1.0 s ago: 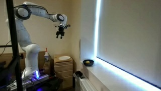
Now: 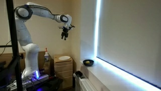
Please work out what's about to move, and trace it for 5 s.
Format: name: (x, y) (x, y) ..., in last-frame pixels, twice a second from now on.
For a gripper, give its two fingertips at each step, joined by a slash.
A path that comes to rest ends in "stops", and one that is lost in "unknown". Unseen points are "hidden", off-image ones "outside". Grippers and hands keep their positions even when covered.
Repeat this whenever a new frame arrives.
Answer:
gripper: (65, 40)/(63, 39) (72, 43)/(71, 42) (79, 45)/(77, 45) (86, 50)/(84, 50) (85, 51)/(82, 50) (85, 55)/(82, 53) (87, 57)/(84, 56) (87, 58)/(85, 57) (88, 61)/(85, 60) (89, 62)/(87, 61) (89, 63)/(87, 62)

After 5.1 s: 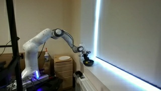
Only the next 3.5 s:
yellow round object: (88, 62) (88, 62) (88, 62) (91, 58) (93, 60) (94, 66) (95, 69) (97, 70)
gripper: (89, 63)/(87, 62) (89, 63)/(87, 63) (89, 63)/(88, 62) (92, 59)/(91, 57) (94, 62)/(94, 60) (94, 68)/(94, 65) (95, 70)/(96, 68) (97, 70)/(98, 67)

